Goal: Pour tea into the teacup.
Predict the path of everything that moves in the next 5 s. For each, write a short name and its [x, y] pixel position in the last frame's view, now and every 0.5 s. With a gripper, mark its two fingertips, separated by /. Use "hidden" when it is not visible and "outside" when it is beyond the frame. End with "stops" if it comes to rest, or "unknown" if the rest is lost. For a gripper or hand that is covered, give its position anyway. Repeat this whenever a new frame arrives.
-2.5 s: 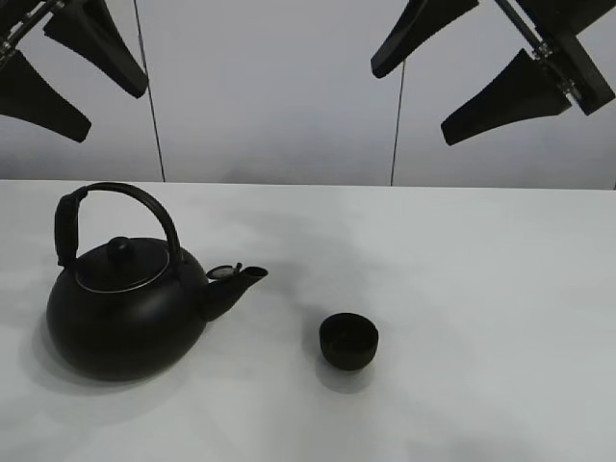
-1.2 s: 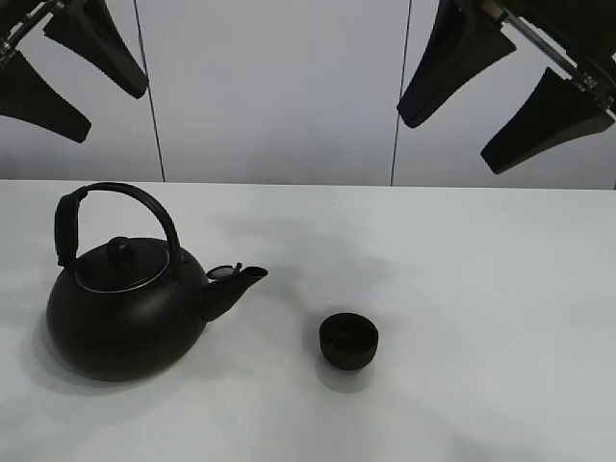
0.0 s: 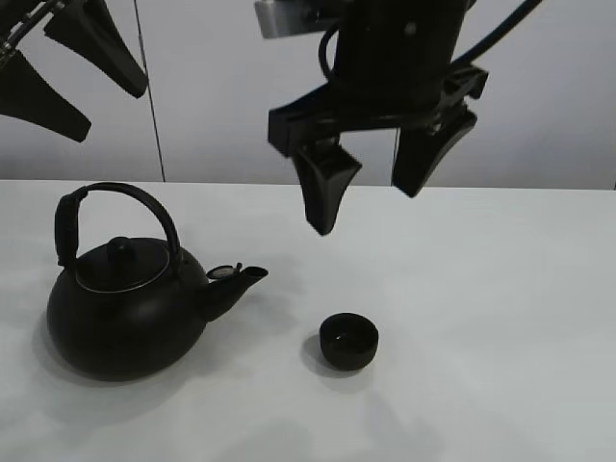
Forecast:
small black teacup: [348, 341] [348, 341] [348, 341] [348, 341] [350, 341] [346, 281] [323, 252] [307, 282] [301, 301] stops
right gripper: [322, 233]/[407, 194] [321, 314]/[403, 271] [317, 357]/[396, 314] [318, 366]/[396, 329] [325, 371]/[386, 346] [319, 310]/[377, 292] [295, 278]/[353, 266] [279, 306]/[337, 296] [273, 324]/[331, 316] stops

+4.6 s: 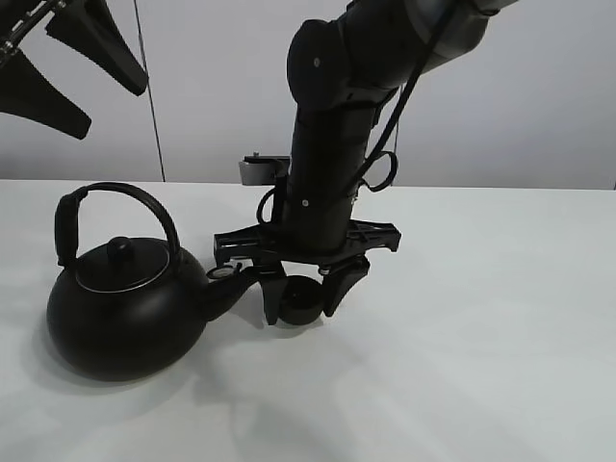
right gripper: [270, 323]/[327, 315] [270, 327]/[329, 318] [278, 309]/[351, 300] [356, 237]/[430, 235] [432, 178]/[506, 182] outside outside outside outside outside outside

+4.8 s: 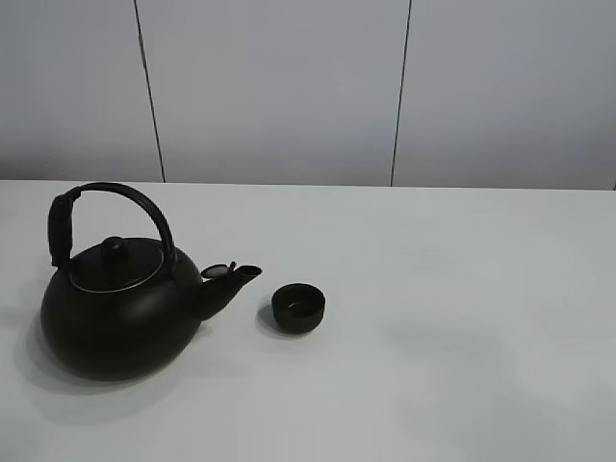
black teapot: [129, 296] [129, 296] [129, 296] [129, 296] [129, 296] [129, 296] [128, 292] [127, 288] [145, 273] [174, 252] [188, 238]
left gripper: outside outside outside outside outside [56, 265]/[86, 228] [66, 251]/[95, 212] [76, 236]/[104, 195] [106, 218]/[124, 178] [147, 198]/[150, 162] [169, 189]/[164, 153]

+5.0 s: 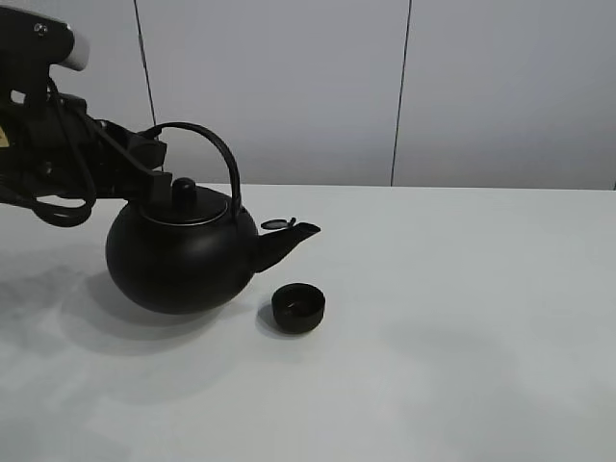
black teapot: [190, 239] [176, 233] [168, 235] [170, 245] [168, 251] [165, 257] [164, 254] [157, 255] [153, 256] stops
left gripper: [170, 190]/[165, 153] [156, 188]/[151, 148] [145, 193]/[146, 149] [141, 207]/[152, 157] [138, 218]/[154, 162] [135, 226]/[152, 167] [138, 221]/[149, 167] [135, 230]/[148, 168] [133, 236]/[147, 168] stops

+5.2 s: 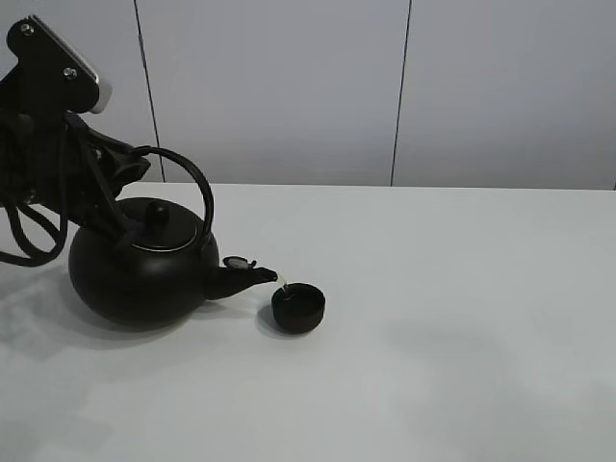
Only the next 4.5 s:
black teapot: [152, 256] [161, 246] [135, 265] [134, 277] [136, 280] stops
left gripper: [134, 237]/[147, 168] [136, 205]/[130, 165] [103, 218]/[95, 184] [97, 239]/[87, 198] [66, 246]/[60, 206] [35, 253]/[32, 214] outside outside outside outside

